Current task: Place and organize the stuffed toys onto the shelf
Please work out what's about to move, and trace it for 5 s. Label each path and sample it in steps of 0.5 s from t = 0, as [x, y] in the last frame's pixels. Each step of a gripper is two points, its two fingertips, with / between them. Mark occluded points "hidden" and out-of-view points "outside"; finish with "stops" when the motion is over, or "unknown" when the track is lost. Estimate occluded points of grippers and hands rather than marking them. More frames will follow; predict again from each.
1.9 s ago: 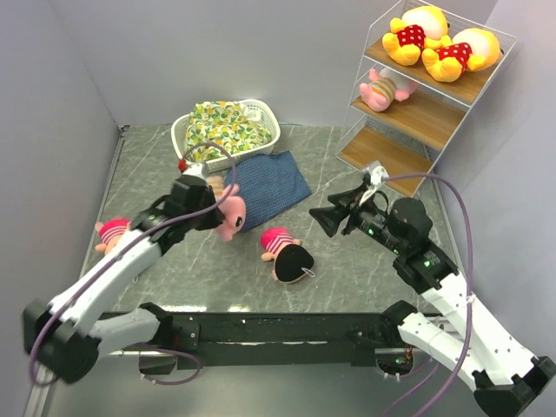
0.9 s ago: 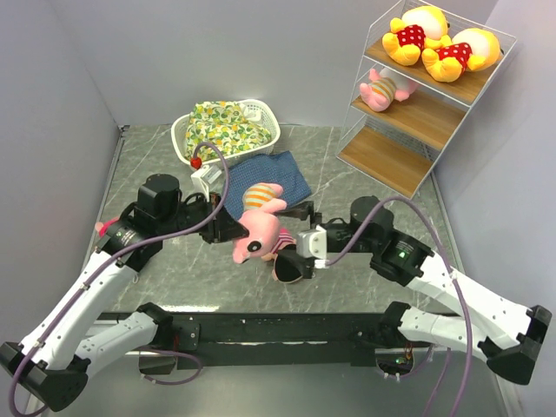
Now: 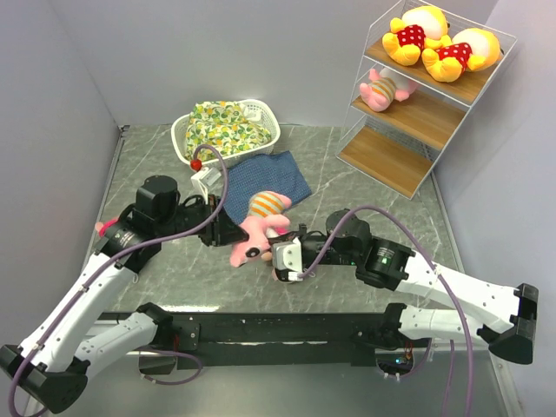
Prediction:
pink frog plush with striped shirt: [261, 227] [253, 218] [246, 208] [243, 190] [245, 187] [252, 183] [256, 184] [259, 186] [268, 188] [315, 175] [364, 150]
robot's left gripper: [247, 235]/[250, 236] [214, 176]/[239, 187] [206, 184]/[231, 201] [220, 194]/[242, 212] [239, 204]/[242, 207] [248, 204]/[248, 204] [255, 209]/[255, 209] [256, 211]/[257, 211] [250, 207]/[263, 210] [232, 169]/[258, 175] [212, 197]/[240, 204]
robot's right gripper: [260, 244]/[260, 244] [260, 241]/[260, 241] [254, 199]/[254, 199] [249, 179]/[249, 179] [252, 180]/[252, 180] [284, 202]/[299, 181] [281, 231]/[287, 202] [276, 237]/[277, 219] [278, 217]/[278, 217] [324, 194]/[324, 194] [379, 144]/[379, 144]

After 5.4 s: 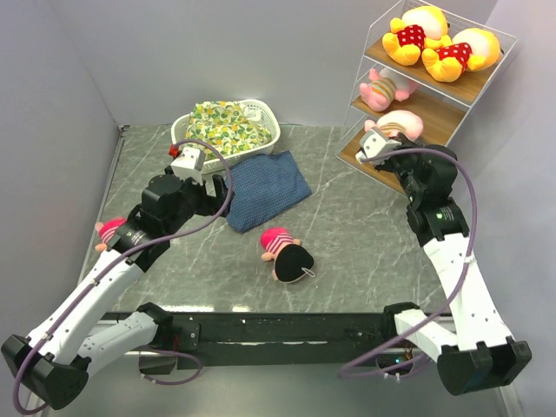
pink frog plush with striped shirt: [395, 129] [406, 121] [415, 115] [426, 109] stops
black-haired doll in pink outfit: [288, 255] [288, 255] [288, 255] [288, 255] [288, 255] [288, 255] [288, 255] [288, 255] [288, 256] [288, 251] [287, 236]
robot's left gripper: [203, 185]/[233, 192] [202, 186]/[232, 193] [202, 186]/[232, 193] [202, 186]/[232, 193] [202, 187]/[232, 193] [200, 187]/[230, 193] [186, 186]/[219, 189] [175, 183]/[209, 184] [179, 184]/[212, 185] [211, 193]/[239, 195] [242, 209]/[263, 208]
robot's right gripper: [398, 134]/[398, 134] [413, 128]/[413, 128] [409, 125]/[409, 125] [419, 123]/[426, 118] [426, 116]/[438, 107] [420, 119]/[440, 106] [355, 151]/[377, 139] [320, 221]/[334, 220] [297, 248]/[310, 250] [303, 261]/[303, 261] [305, 244]/[305, 244]

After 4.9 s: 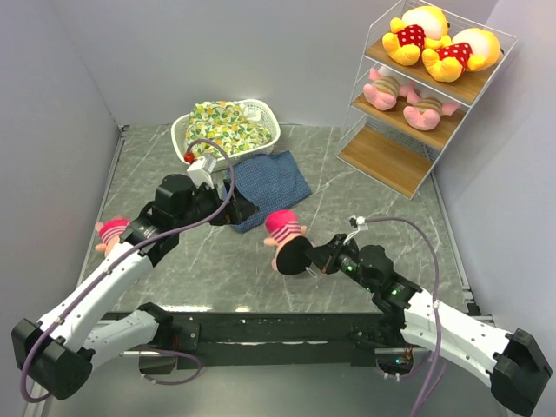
black-haired doll in pink outfit: [288, 242] [280, 224] [270, 218] [265, 233] [258, 249] [257, 254] [258, 255] [274, 246] [327, 202] [369, 157] [368, 146]
robot's left gripper: [235, 208]/[258, 208] [251, 209]/[270, 208] [267, 209]/[268, 209] [265, 231]/[266, 232] [253, 249]/[253, 250] [252, 254]/[252, 255] [252, 254]/[252, 255] [250, 231]/[253, 267] [241, 215]/[252, 249] [226, 192]/[248, 216] [191, 180]/[222, 194]
robot's right gripper: [305, 250]/[305, 250] [295, 228]/[295, 228] [279, 234]/[285, 231] [278, 234]/[291, 215] [277, 251]/[285, 235] [266, 243]/[276, 230] [259, 250]/[263, 240] [264, 243]/[264, 243] [307, 196]/[307, 196] [353, 166]/[353, 166] [355, 155]/[355, 155]

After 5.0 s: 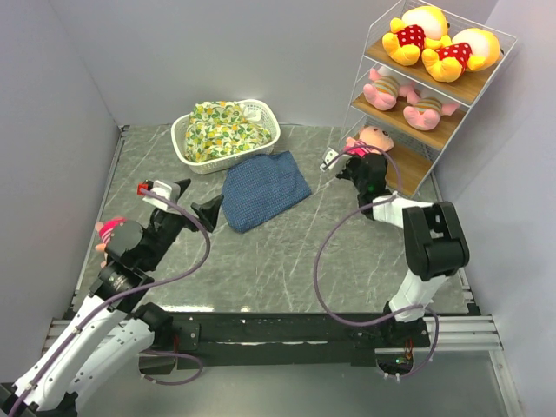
robot's left gripper: [191, 180]/[222, 194] [189, 179]/[220, 193] [188, 180]/[220, 193] [187, 180]/[219, 194] [185, 180]/[217, 193] [185, 180]/[218, 193] [185, 180]/[218, 193] [184, 180]/[217, 191] [163, 195]/[193, 180] [118, 248]/[128, 217] [129, 271]/[137, 242]
robot's right gripper: [355, 155]/[355, 155] [357, 154]/[358, 152] [355, 158]/[361, 145] [353, 162]/[362, 145] [355, 159]/[359, 149] [358, 155]/[358, 155] [354, 153]/[354, 153] [351, 165]/[357, 149] [326, 163]/[338, 147] [291, 176]/[305, 167] [275, 196]/[288, 186]

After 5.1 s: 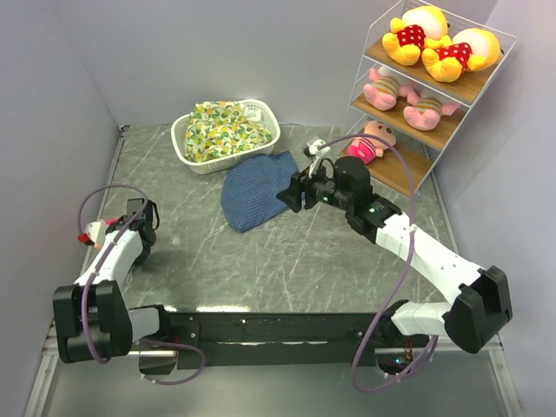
black-haired doll in pink outfit: [121, 243] [152, 223] [216, 192] [263, 223] [264, 226] [264, 227] [267, 223] [280, 237] [343, 197] [387, 173] [400, 170]
robot's left gripper: [131, 265]/[136, 246] [140, 231]/[140, 231] [202, 207]/[203, 207] [247, 231]/[247, 231] [247, 232]/[247, 232] [247, 232]/[247, 232] [242, 223]/[249, 229] [224, 178]/[248, 192] [167, 182]/[201, 181] stops
robot's right gripper: [276, 195]/[289, 185] [276, 194]/[288, 184] [280, 212]/[284, 189] [292, 235]/[286, 210] [293, 249]/[285, 226] [283, 243]/[275, 224] [279, 233]/[279, 233] [292, 247]/[292, 247] [324, 201]/[324, 201] [373, 179]/[373, 179] [385, 177]/[385, 177]

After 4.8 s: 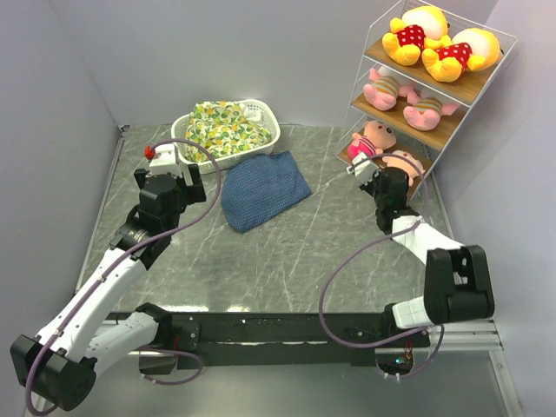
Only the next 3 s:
black-haired doll in pink outfit: [400, 172] [401, 166] [401, 162] [407, 159] stops
robot's left gripper: [163, 181]/[197, 178] [161, 180]/[195, 176] [162, 178]/[195, 174] [163, 178]/[197, 175] [163, 178]/[197, 175] [172, 178]/[205, 178] [191, 180]/[220, 188]
robot's right gripper: [385, 178]/[385, 178] [388, 171]/[388, 171] [384, 173]/[388, 167] [388, 164]/[393, 157] [382, 163]/[393, 152] [345, 168]/[373, 158] [348, 183]/[373, 180]

